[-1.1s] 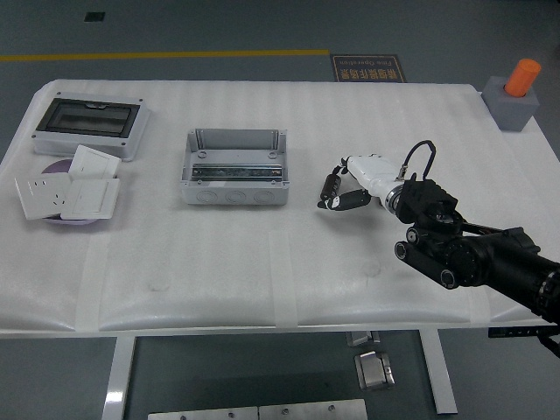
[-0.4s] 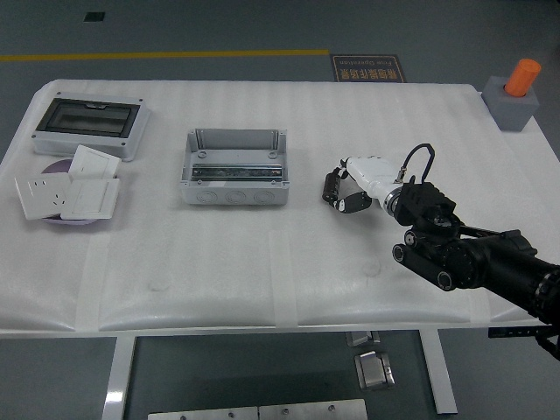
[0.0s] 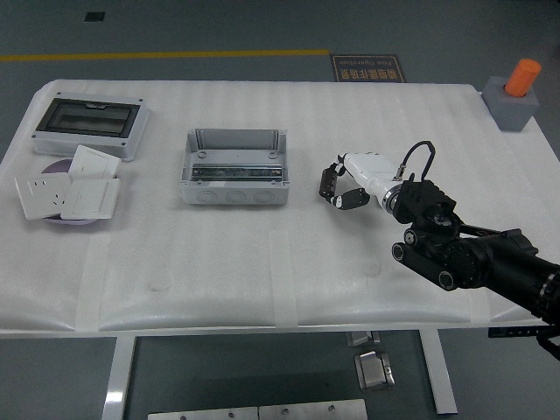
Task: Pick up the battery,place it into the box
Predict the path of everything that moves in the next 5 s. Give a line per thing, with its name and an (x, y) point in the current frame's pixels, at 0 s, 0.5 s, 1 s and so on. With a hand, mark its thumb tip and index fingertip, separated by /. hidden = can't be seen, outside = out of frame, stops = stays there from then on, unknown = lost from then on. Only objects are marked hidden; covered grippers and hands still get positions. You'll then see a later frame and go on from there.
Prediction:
dark cylindrical battery: (328, 183) (282, 153) (258, 156) (259, 178) (259, 183) stops
dark cylindrical battery: hidden hidden hidden hidden (385, 190) (385, 190) (385, 190) (384, 190) (385, 188) (377, 181) (339, 153)
white and black robot hand: (327, 199)/(332, 167) (283, 172)/(283, 136) (260, 173)/(262, 138) (264, 176)/(270, 119) (345, 198)/(352, 141) (380, 211)/(388, 159) (378, 211)/(385, 162) (376, 213)/(383, 170) (380, 206)/(383, 169) (374, 197)/(375, 161) (335, 173)/(338, 133)

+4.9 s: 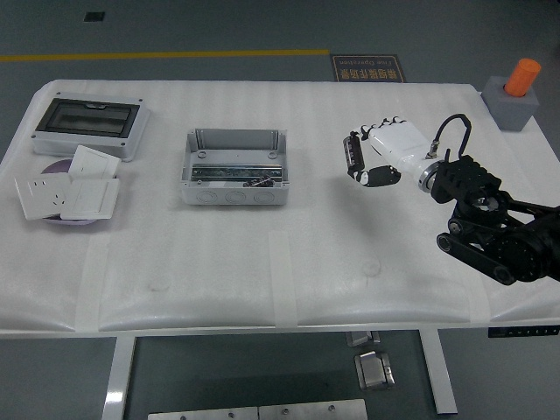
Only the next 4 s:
dark cylindrical battery: (353, 154) (281, 150) (263, 149) (240, 168) (225, 176) (220, 178) stops
white and black robot hand: (350, 173)/(353, 134) (276, 172)/(280, 128) (260, 169)/(264, 126) (250, 175)/(262, 117) (290, 153)/(311, 92) (350, 131)/(381, 71) (405, 119)/(445, 62) (425, 119)/(467, 65) (426, 113)/(468, 61)

